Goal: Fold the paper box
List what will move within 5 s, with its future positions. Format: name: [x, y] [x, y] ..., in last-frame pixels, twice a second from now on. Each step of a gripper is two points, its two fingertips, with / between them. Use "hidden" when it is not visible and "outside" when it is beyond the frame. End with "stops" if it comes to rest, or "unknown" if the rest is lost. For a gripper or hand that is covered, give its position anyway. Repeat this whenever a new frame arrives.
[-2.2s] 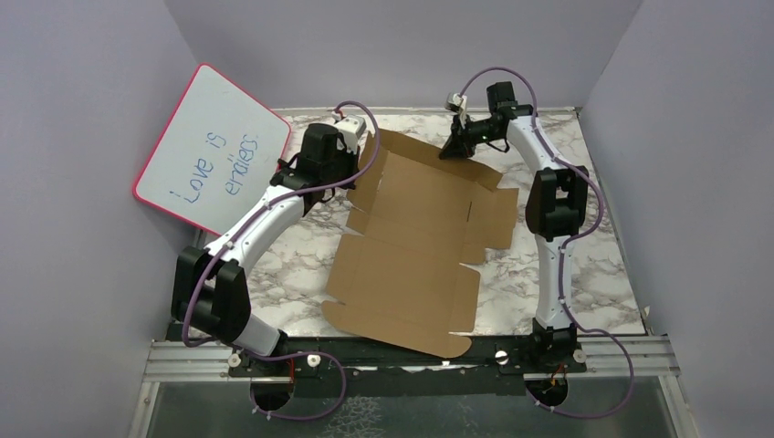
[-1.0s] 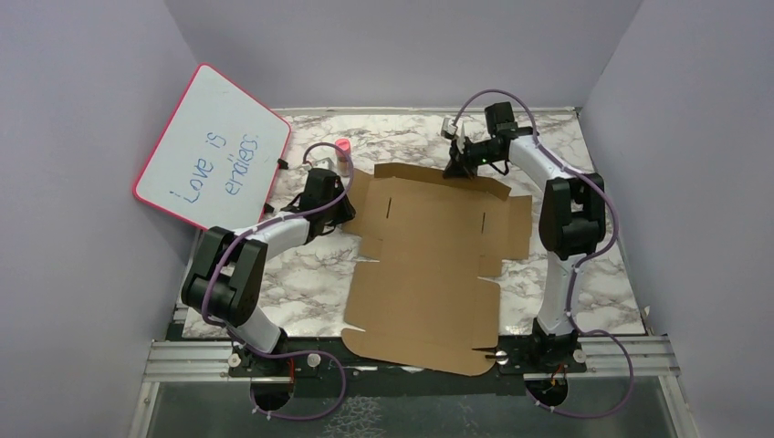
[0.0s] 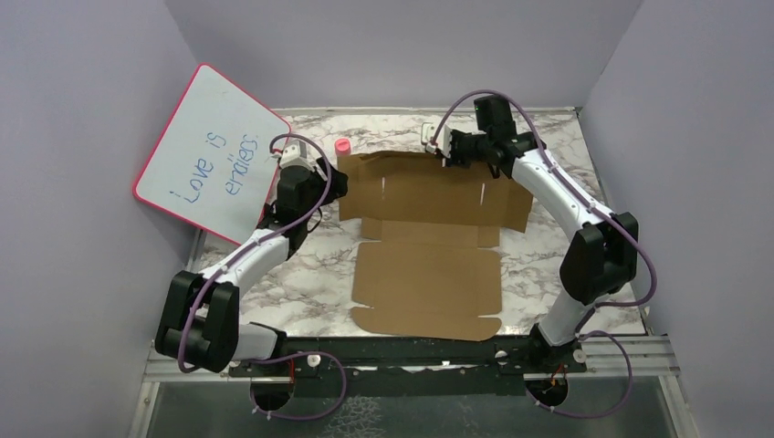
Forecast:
robot's left gripper: [323, 182]/[344, 175] [299, 166]/[320, 156] [312, 166]/[332, 159] [316, 156]/[336, 151] [332, 164]/[344, 161] [346, 175]/[350, 174] [354, 188]/[356, 188] [321, 173]/[337, 169] [341, 155]/[349, 153] [368, 168]/[373, 167] [365, 169]/[374, 167]
robot's right gripper: [435, 156]/[435, 156] [430, 155]/[430, 155] [429, 172]/[429, 172] [430, 176]/[430, 176] [431, 174]/[431, 174] [429, 173]/[429, 173] [430, 170]/[430, 170] stops

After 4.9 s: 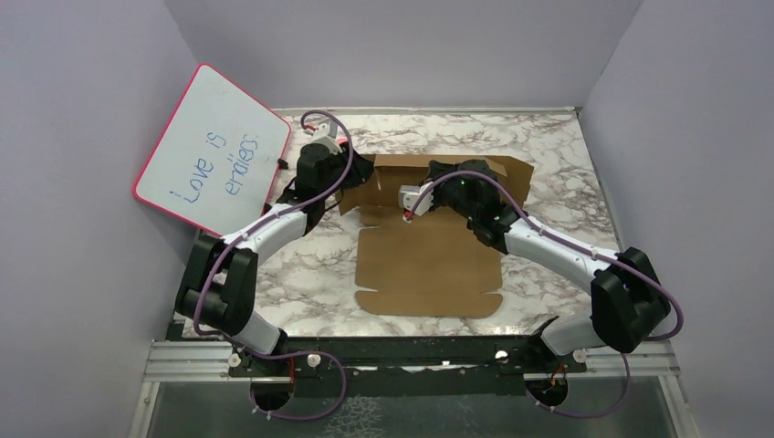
robot's left gripper: [368, 166]/[375, 164] [344, 190]/[360, 185] [344, 211]/[360, 204] [363, 213]/[368, 211] [376, 212]/[383, 211] [353, 187]/[366, 185] [313, 188]/[329, 183] [317, 186]/[334, 184] [336, 186]/[336, 186] [352, 190]/[352, 190] [361, 208]/[361, 208]

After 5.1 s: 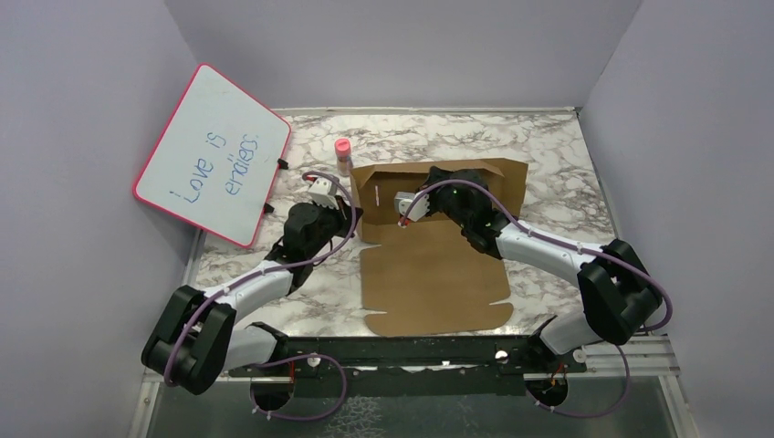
brown cardboard box: [438, 242] [432, 239] [432, 237] [432, 237] [432, 233] [434, 223] [439, 225] stops
robot's left gripper: [362, 208]/[362, 208] [368, 200]/[368, 200] [341, 213]/[358, 210] [314, 198]/[338, 197] [334, 188]/[343, 191] [353, 189]/[353, 189] [365, 194]/[365, 194] [382, 200]/[382, 200] [379, 211]/[387, 214] [353, 185]/[380, 195] [325, 186]/[351, 188]

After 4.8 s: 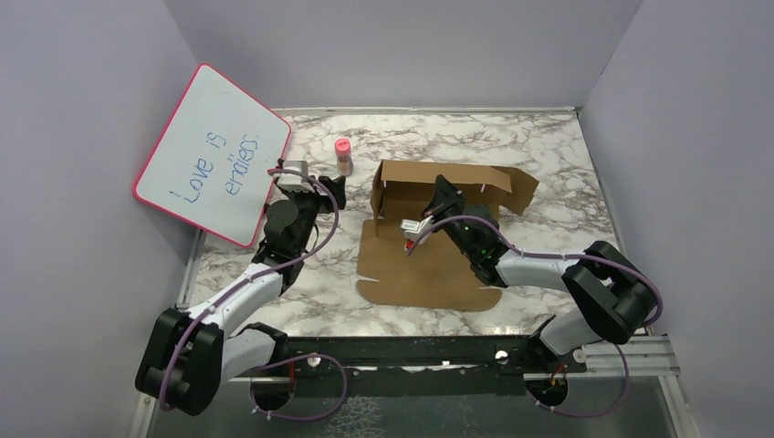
brown cardboard box: [439, 231] [439, 231] [439, 231] [438, 230] [435, 230] [430, 231] [426, 231] [424, 230] [421, 233] [419, 237] [418, 241]
robot's left gripper: [316, 175]/[344, 176] [342, 192]/[367, 197] [360, 190]/[382, 200] [370, 185]/[391, 196] [376, 182]/[391, 189] [375, 180]/[383, 181] [370, 179]/[374, 178] [367, 179]/[370, 178] [358, 185]/[366, 184] [347, 192]/[364, 189] [337, 201]/[364, 197]
robot's right gripper: [436, 177]/[436, 177] [435, 176]/[435, 176] [435, 177]/[435, 177] [436, 177]/[436, 177] [432, 179]/[432, 179] [432, 179]/[432, 179] [428, 180]/[428, 180] [425, 179]/[425, 179] [422, 181]/[422, 181] [420, 184]/[420, 182] [419, 187]/[424, 172]

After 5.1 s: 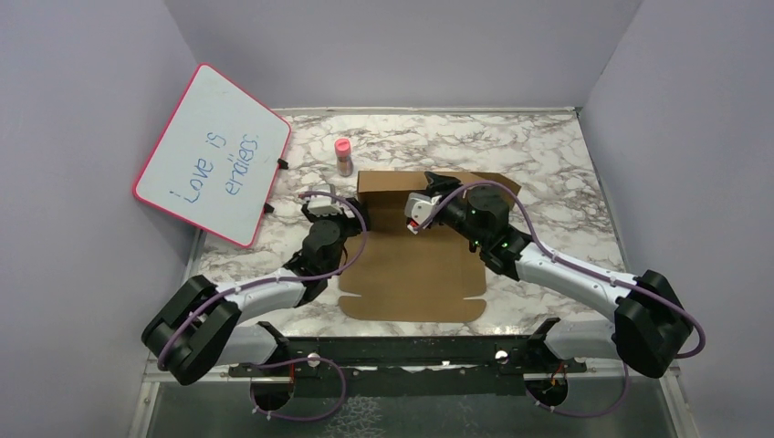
brown cardboard box: [418, 242] [411, 251] [410, 253] [410, 253] [407, 253] [402, 253] stops
robot's left gripper: [336, 204]/[364, 200] [329, 218]/[359, 214] [326, 226]/[356, 221] [319, 190]/[348, 181] [338, 188]/[363, 180] [341, 190]/[364, 183] [325, 192]/[353, 186] [313, 163]/[345, 160] [363, 164]/[395, 170] [370, 165]/[401, 172] [376, 173]/[406, 181]
robot's right gripper: [418, 189]/[424, 173] [410, 198]/[420, 174] [428, 172]/[461, 152] [459, 178]/[492, 177] [446, 189]/[467, 192] [430, 186]/[443, 188] [429, 185]/[448, 187] [454, 193]/[475, 196] [453, 218]/[470, 222] [445, 218]/[454, 220] [435, 214]/[439, 214]

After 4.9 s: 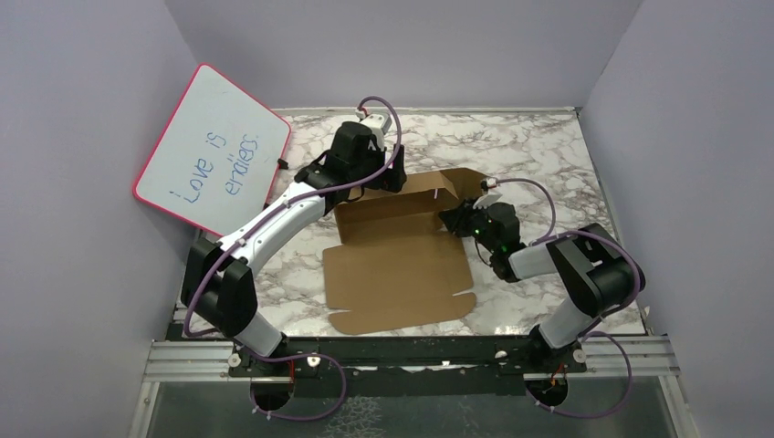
brown cardboard box: [400, 249] [395, 254] [396, 253] [396, 252] [397, 252] [392, 253] [387, 254] [381, 252] [381, 252] [381, 252] [375, 234]
robot's left gripper: [375, 171]/[405, 178] [376, 175]/[406, 181] [376, 168]/[406, 177] [375, 165]/[405, 182] [383, 174]/[409, 195] [386, 176]/[410, 196] [384, 176]/[412, 195] [387, 204]/[419, 221] [404, 229]/[435, 244] [414, 234]/[444, 245] [414, 228]/[437, 233]
robot's right gripper: [439, 213]/[443, 213] [426, 216]/[433, 213] [453, 207]/[475, 203] [477, 190]/[503, 188] [466, 185]/[482, 180] [466, 191]/[467, 190] [467, 199]/[467, 198] stops

